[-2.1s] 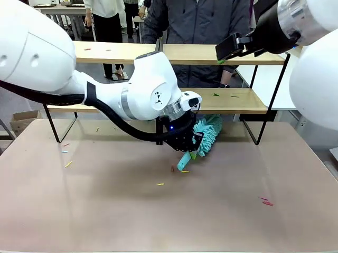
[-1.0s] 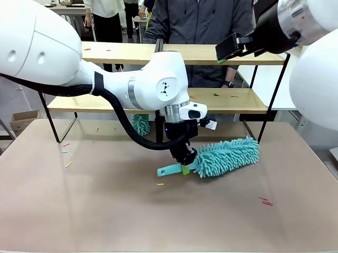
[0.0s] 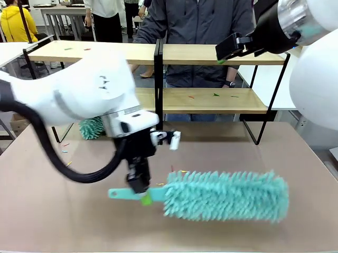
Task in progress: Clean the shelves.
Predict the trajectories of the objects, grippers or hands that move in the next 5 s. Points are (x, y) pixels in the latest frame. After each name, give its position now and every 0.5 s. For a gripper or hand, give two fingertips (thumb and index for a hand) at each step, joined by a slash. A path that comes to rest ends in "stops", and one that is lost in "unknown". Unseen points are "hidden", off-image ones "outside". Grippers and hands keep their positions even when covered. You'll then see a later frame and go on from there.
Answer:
turquoise microfiber duster: (209, 196) (200, 207) (197, 210) (211, 201) (211, 181) (186, 164) (170, 160) (110, 103) (25, 50) hidden hidden
turquoise microfiber duster: (100, 116) (86, 117) (78, 116) (84, 113) (96, 114) (82, 114) (103, 105) (143, 108) hidden hidden (153, 108)
hand on the left: (123, 87)/(116, 91) (116, 89)/(109, 91) (112, 89)/(104, 90) (115, 88)/(107, 89) (124, 90)/(116, 91) (118, 90)/(110, 91) (131, 92)/(123, 93) (149, 101)/(145, 103) (150, 114)/(147, 118) (151, 117)/(148, 121) (152, 109)/(149, 113)
hand on the right: (221, 105)/(223, 110) (222, 104)/(224, 109) (222, 103)/(224, 108) (222, 102)/(224, 108) (220, 102)/(222, 108) (219, 102)/(221, 107) (219, 102)/(221, 108) (217, 107)/(219, 111) (214, 114)/(216, 117) (215, 117)/(218, 121) (213, 114)/(216, 117)
robot's left gripper: (153, 200)/(154, 198) (120, 218)/(122, 215) (125, 219)/(127, 216) (142, 210)/(143, 207) (153, 205)/(154, 203) (127, 183)/(128, 180) (112, 180)/(113, 178) (66, 142)/(67, 141) outside outside outside

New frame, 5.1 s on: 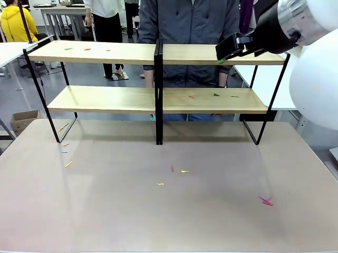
turquoise microfiber duster: hidden hidden hidden (40, 66) (10, 31) hidden hidden hidden hidden hidden (12, 62)
turquoise microfiber duster: (153, 108) (167, 110) (170, 47) (153, 15) (143, 26) (113, 39) (79, 50) (44, 61) (91, 40) (160, 23) (163, 108)
light green paper scrap: (68, 49) (68, 49) (68, 49) hidden (68, 49) hidden hidden hidden (66, 155) stops
red paper scrap: (87, 50) (87, 50) (87, 50) hidden (87, 50) hidden hidden hidden (37, 174) stops
pink paper scrap: (108, 51) (108, 51) (108, 51) (108, 51) (108, 51) hidden hidden hidden (51, 179) stops
hand on the left: (153, 106)/(149, 111) (157, 101)/(153, 105) (150, 48)/(143, 52) (138, 19)/(133, 24) (133, 15)/(125, 23) (105, 19)/(96, 25) (72, 22)/(61, 26) (38, 26)/(27, 27) (70, 24)/(60, 31) (131, 33)/(124, 40) (153, 95)/(148, 99)
hand on the right: (213, 114)/(215, 116) (213, 112)/(212, 115) (216, 112)/(214, 115) (216, 112)/(214, 116) (216, 112)/(214, 116) (216, 111)/(215, 115) (216, 109)/(217, 114) (217, 108)/(219, 112) (215, 109)/(217, 113) (211, 114)/(211, 119) (209, 114)/(208, 119)

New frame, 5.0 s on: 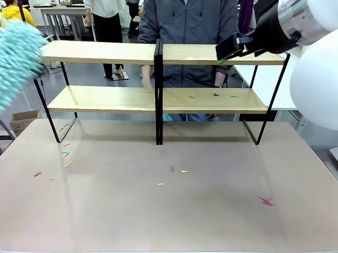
turquoise microfiber duster: (12, 62) (42, 168) (45, 177) (127, 166) (147, 152) (168, 139) (186, 123) (189, 100) (186, 96) (186, 95) (198, 95)
turquoise microfiber duster: (163, 108) (153, 108) hidden (153, 108) hidden hidden hidden hidden (173, 110) (174, 110) (176, 110)
hand on the left: (153, 95)/(148, 99) (153, 107)/(149, 111) (153, 116)/(151, 120) (153, 105)/(150, 110) outside outside outside outside outside (170, 99)/(166, 102) (171, 99)/(168, 102)
hand on the right: (209, 114)/(208, 119) (216, 113)/(218, 117) (220, 116)/(222, 121) (217, 108)/(219, 113) (218, 107)/(220, 112) (219, 107)/(221, 112) (220, 106)/(222, 112) (222, 106)/(224, 112) (224, 106)/(226, 112) stops
robot's left gripper: outside outside outside (52, 202)/(53, 199) (115, 175)/(113, 173) (125, 174)/(123, 172) (173, 157)/(169, 157) (190, 126)/(186, 127) (195, 115)/(191, 116) (194, 114)/(190, 115) (203, 115)/(199, 115)

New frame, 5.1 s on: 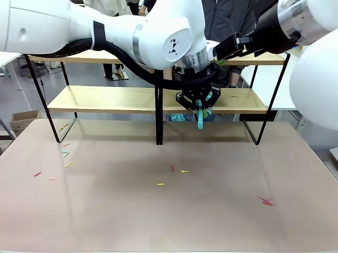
turquoise microfiber duster: (201, 95) (222, 108) (225, 120) (220, 119) (178, 118) (93, 93) (21, 26) hidden hidden hidden (18, 44)
thin teal paper scrap: (234, 96) (236, 96) hidden (276, 180) stops
robot's left gripper: (204, 115)/(200, 116) (206, 121)/(203, 121) (192, 130)/(190, 129) (187, 124)/(185, 123) (137, 128)/(136, 127) (27, 140)/(27, 140) outside outside outside outside outside
robot's right gripper: (255, 55)/(221, 58) (255, 55)/(221, 58) (255, 55)/(221, 58) (255, 55)/(221, 58) (255, 55)/(222, 58) (255, 55)/(222, 58) (255, 55)/(222, 58) (255, 55)/(221, 58) (255, 55)/(221, 58) (255, 55)/(221, 58) (269, 81)/(246, 69)

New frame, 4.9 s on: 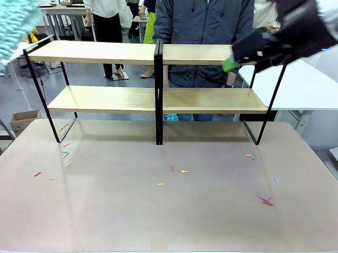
turquoise microfiber duster: (12, 25) (46, 120) (72, 169) (101, 143) (107, 140) (103, 138) (85, 151) (81, 169) (80, 172) stops
robot's left gripper: outside outside outside (50, 163)/(51, 160) (59, 150)/(60, 147) (58, 140)/(59, 136) (37, 157)/(39, 153) (39, 161)/(43, 150) (32, 151)/(33, 142) outside outside
robot's right gripper: (258, 71)/(230, 66) (321, 122)/(322, 94) (322, 144)/(318, 116) (285, 168)/(277, 139) (284, 166)/(276, 138) (284, 166)/(276, 138) (279, 166)/(270, 138) (280, 165)/(271, 137) (288, 128)/(290, 92) (304, 119)/(311, 80) (303, 126)/(307, 89)

